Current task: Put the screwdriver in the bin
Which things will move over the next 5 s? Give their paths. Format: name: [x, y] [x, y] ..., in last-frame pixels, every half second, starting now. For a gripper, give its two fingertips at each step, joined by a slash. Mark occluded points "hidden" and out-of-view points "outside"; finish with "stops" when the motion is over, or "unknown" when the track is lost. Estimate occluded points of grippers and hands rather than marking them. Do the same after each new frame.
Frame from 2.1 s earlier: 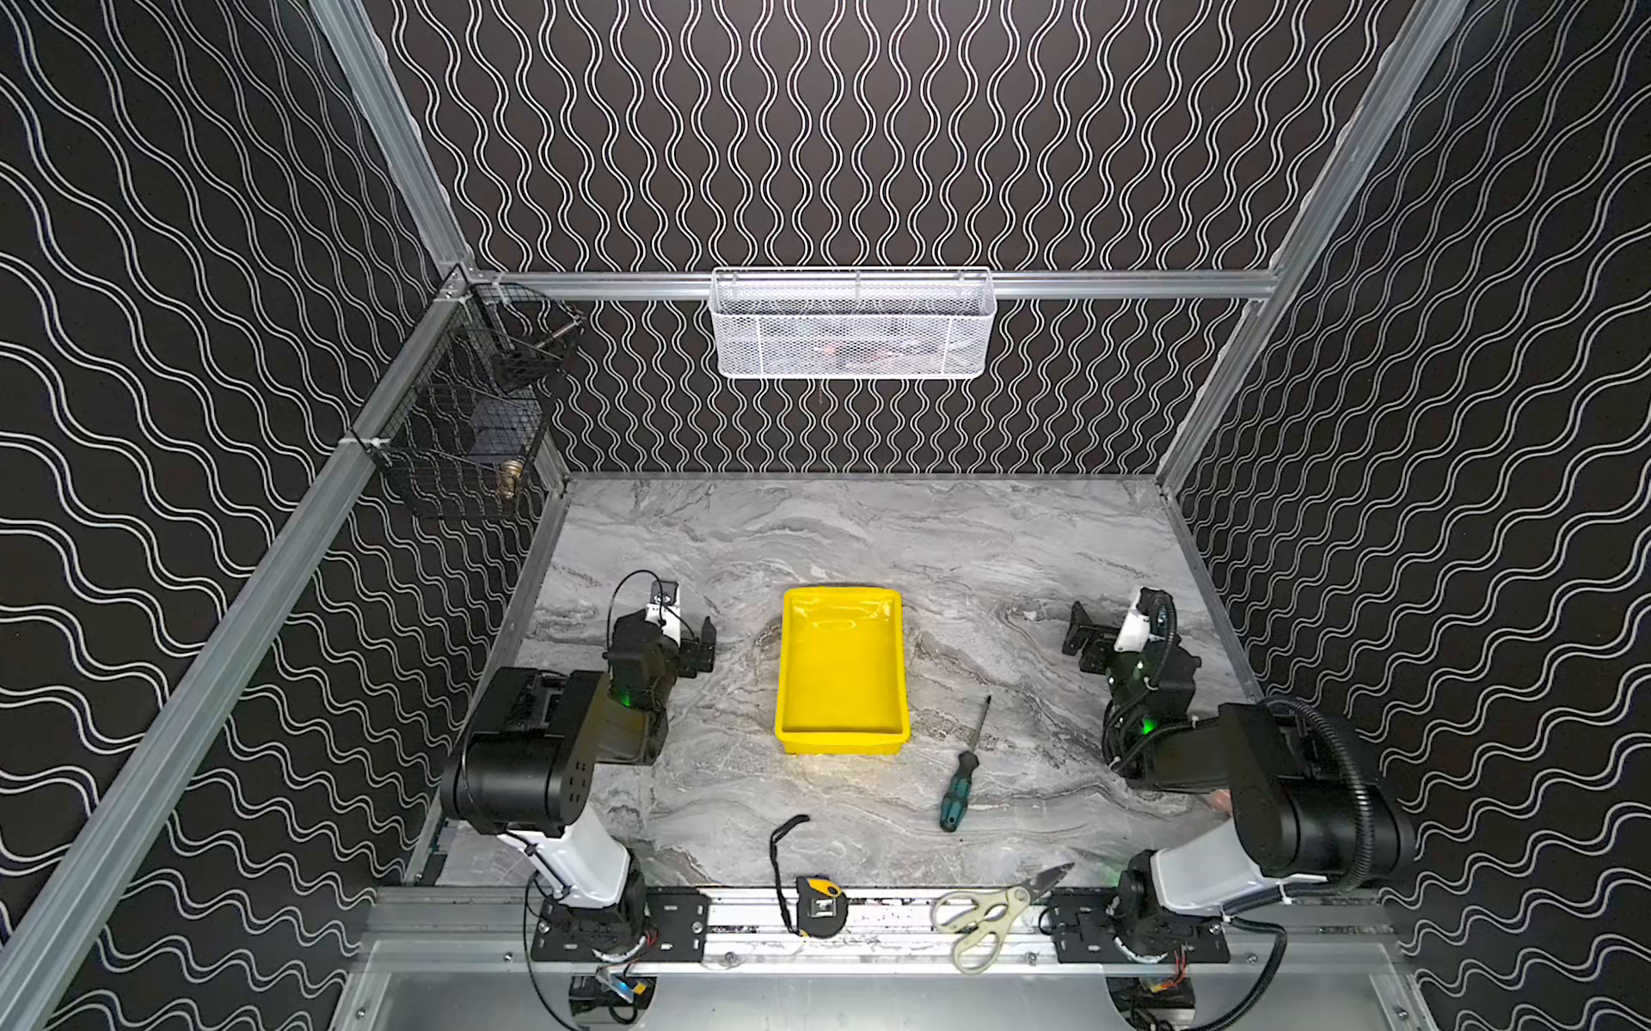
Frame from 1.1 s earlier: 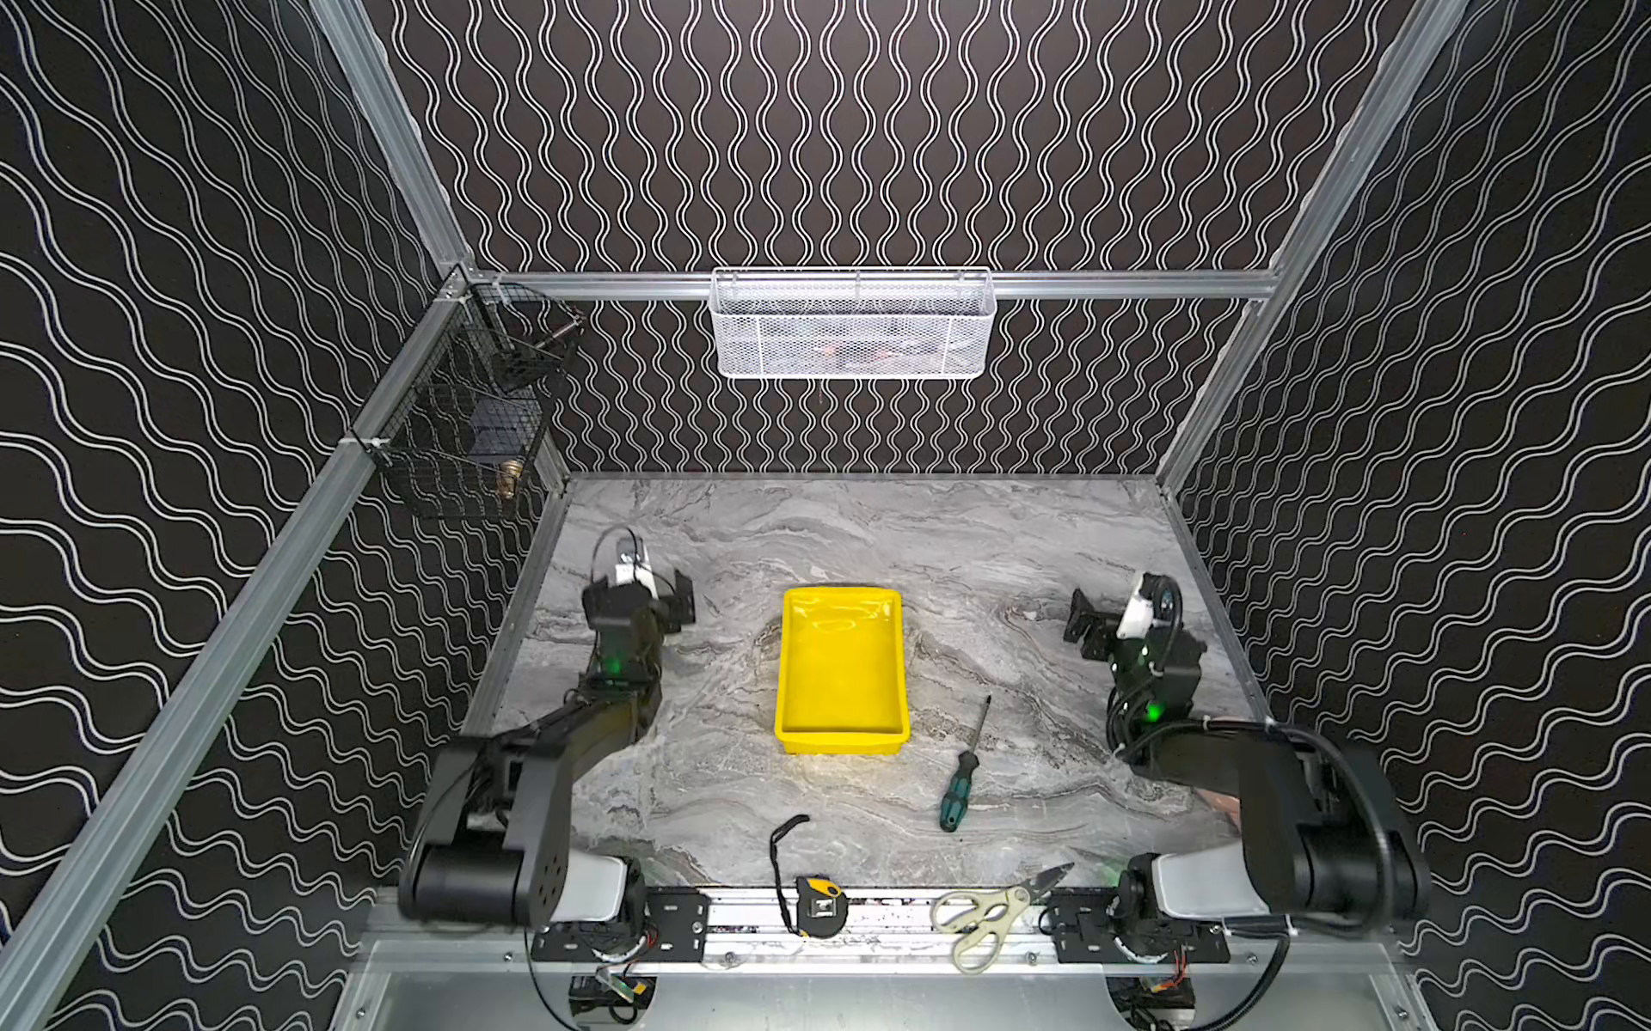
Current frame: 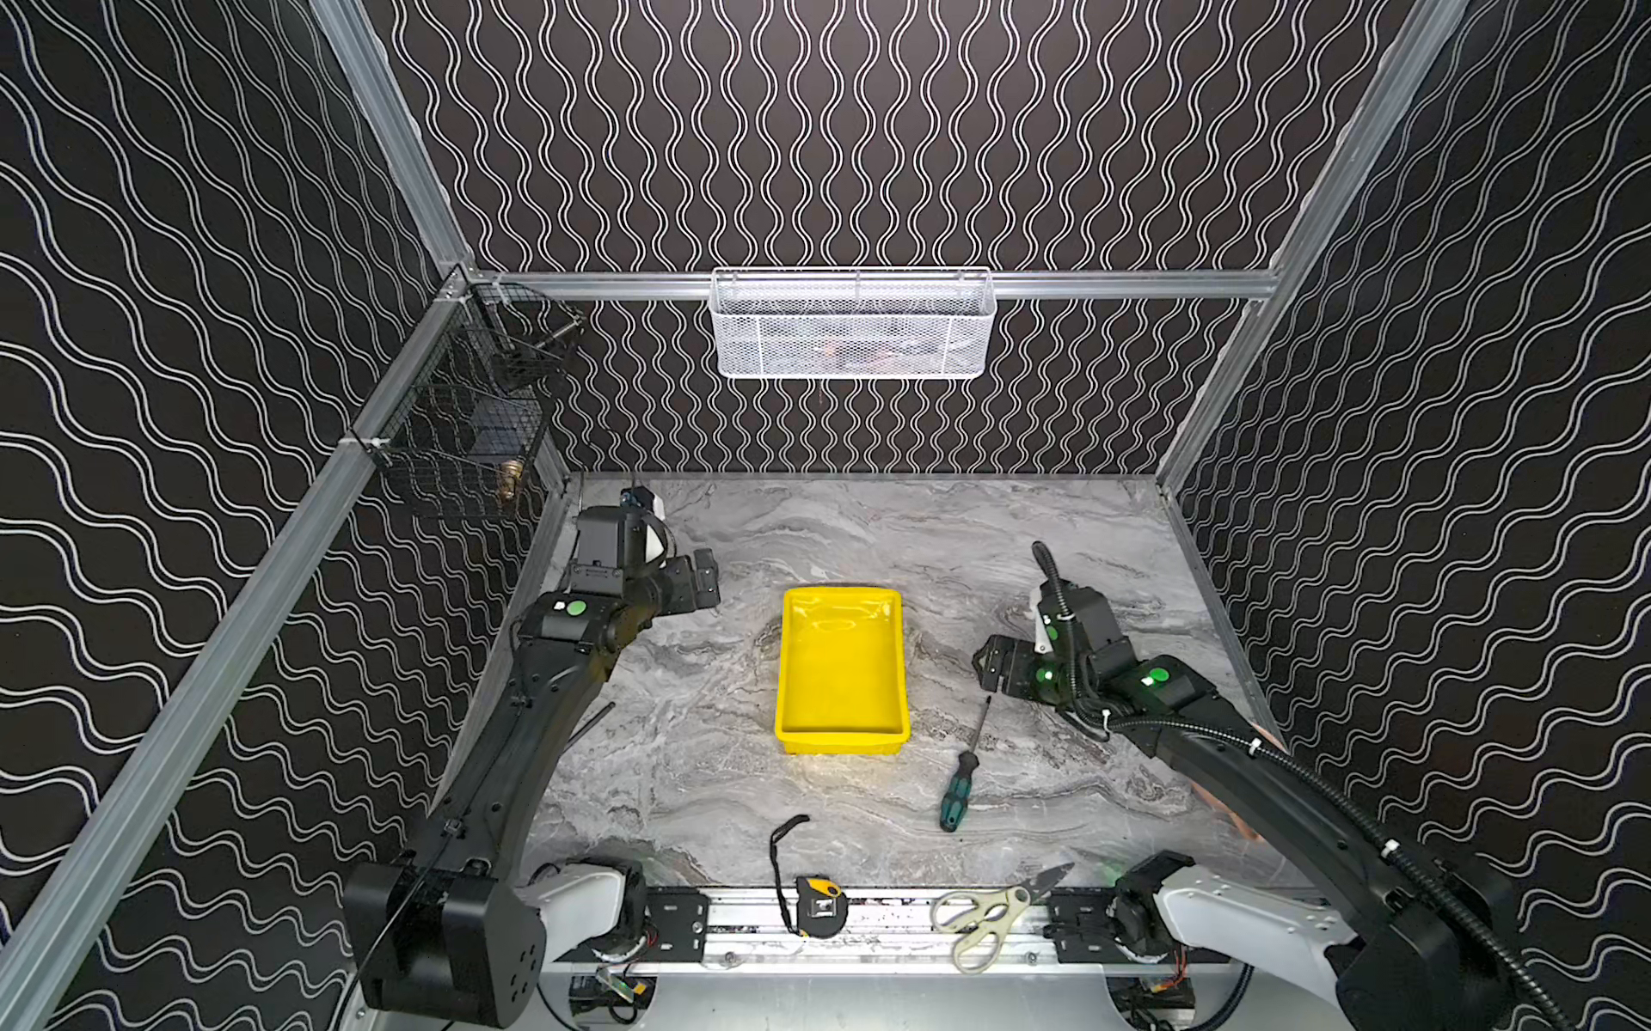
green-handled screwdriver: [965, 768] [965, 768] [965, 768] [965, 768] [965, 768] [967, 771] [972, 761] [975, 719] [937, 656] [873, 647] [847, 667]
right gripper: [988, 644]/[980, 683] [979, 716]/[958, 729] [977, 763]/[948, 763] [978, 779]/[947, 775] [978, 784]/[948, 780] [978, 788]/[952, 786] [983, 777]/[957, 777] [988, 737]/[962, 737] [952, 674]/[926, 677] [888, 662]/[865, 668] [863, 681]/[840, 689]

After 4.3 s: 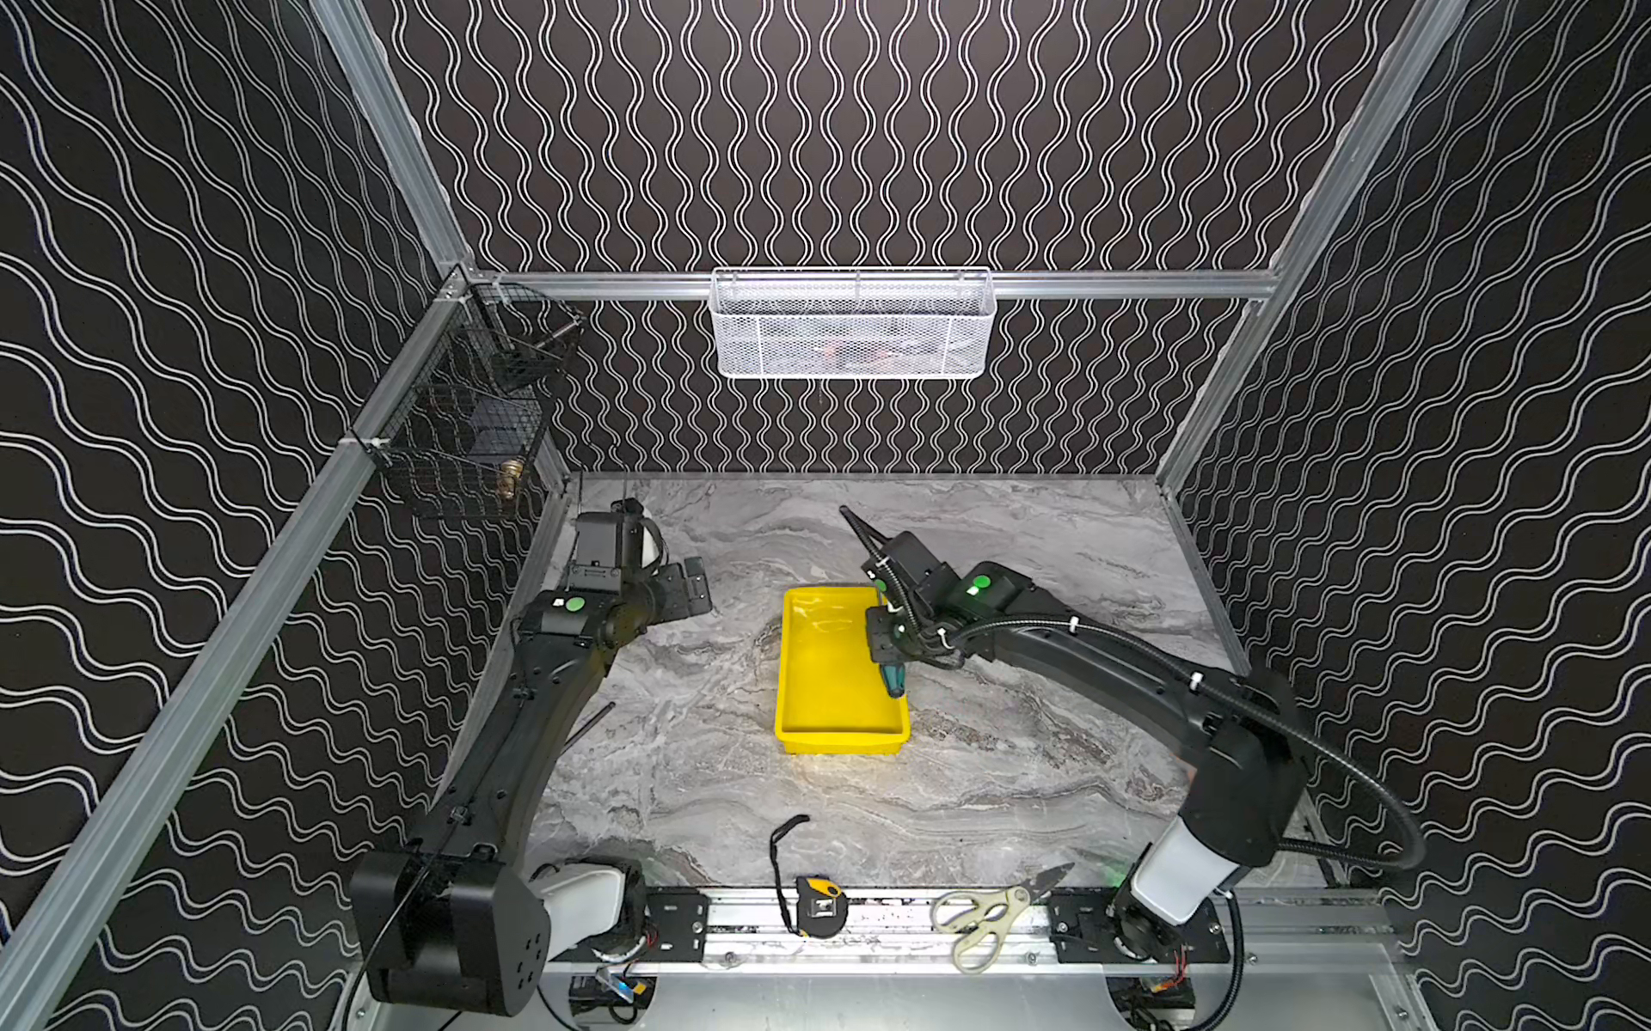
green-handled screwdriver: [885, 639] [849, 662] [844, 675] stops
left gripper: [699, 559]/[707, 606] [699, 562]/[707, 608] [699, 562]/[707, 608] [699, 562]/[707, 608] [699, 562]/[707, 608] [699, 562]/[707, 608] [699, 562]/[707, 609] [706, 566]/[709, 613] [694, 600]/[697, 651] [693, 623]/[696, 673] [697, 629]/[699, 678]
right gripper: [900, 655]/[877, 660] [864, 675]/[841, 683] [860, 692]/[837, 700] [861, 696]/[834, 706] [864, 696]/[831, 706] [867, 674]/[835, 685] [887, 640]/[862, 649] [993, 577]/[987, 611] [1074, 581]/[1063, 618] [1078, 603]/[1067, 645] [1076, 616]/[1064, 661]

